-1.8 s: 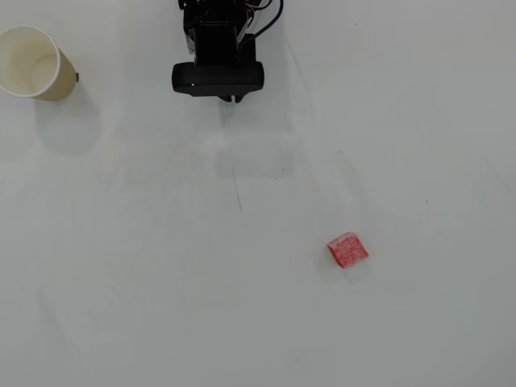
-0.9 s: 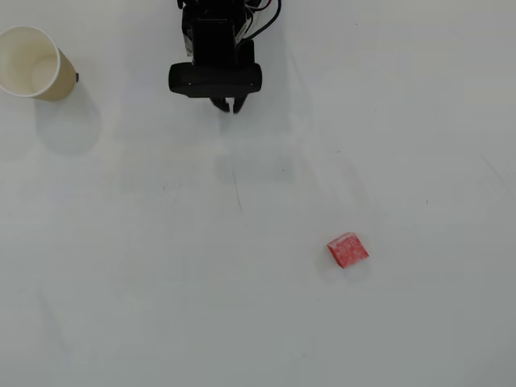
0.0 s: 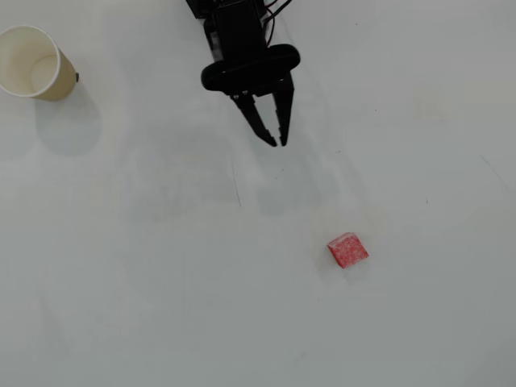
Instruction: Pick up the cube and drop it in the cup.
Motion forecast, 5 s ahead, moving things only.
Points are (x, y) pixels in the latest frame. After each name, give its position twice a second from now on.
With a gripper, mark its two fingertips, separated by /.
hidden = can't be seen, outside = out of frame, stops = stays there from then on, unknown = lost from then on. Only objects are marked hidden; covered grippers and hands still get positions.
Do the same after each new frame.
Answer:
red cube: (348, 250) (348, 250) (348, 250) (348, 250) (348, 250) (348, 250) (348, 250) (348, 250) (347, 252) (347, 253) (341, 242)
gripper: (281, 148)/(281, 148) (294, 144)/(289, 146) (308, 146)/(267, 165) (325, 166)/(285, 186) (334, 189)/(295, 208) (347, 210)/(311, 230) (361, 233)/(324, 253) (363, 241)/(328, 261) (368, 263)/(331, 281) (367, 264)/(344, 276) (360, 263)/(344, 271)

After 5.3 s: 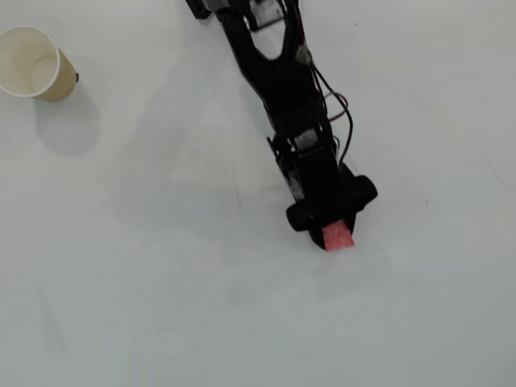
red cube: (338, 235) (264, 222) (163, 176) (85, 121) (38, 67) (25, 40) (22, 44) (25, 49) (30, 55) (34, 61) (43, 73)
gripper: (353, 247)/(339, 254) (279, 238)/(260, 242) (175, 198)/(155, 194) (75, 138)/(60, 127) (28, 83)/(16, 67) (16, 57)/(7, 40) (17, 62)/(7, 45) (21, 68)/(11, 53) (22, 68)/(13, 52) (18, 68)/outside (17, 69)/outside

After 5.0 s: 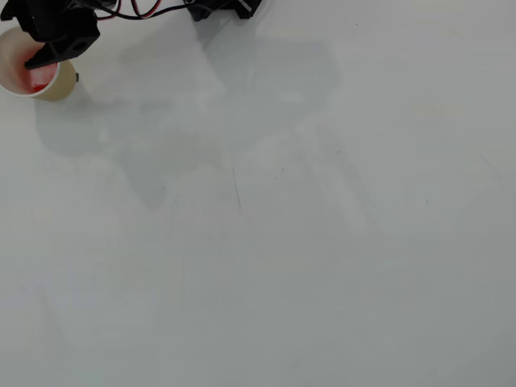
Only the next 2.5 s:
gripper: (17, 69)/outside (33, 104)/(33, 104) (179, 172)/(179, 172) (260, 148)/(260, 148) (263, 128)/(263, 128) (244, 107)/(244, 107)

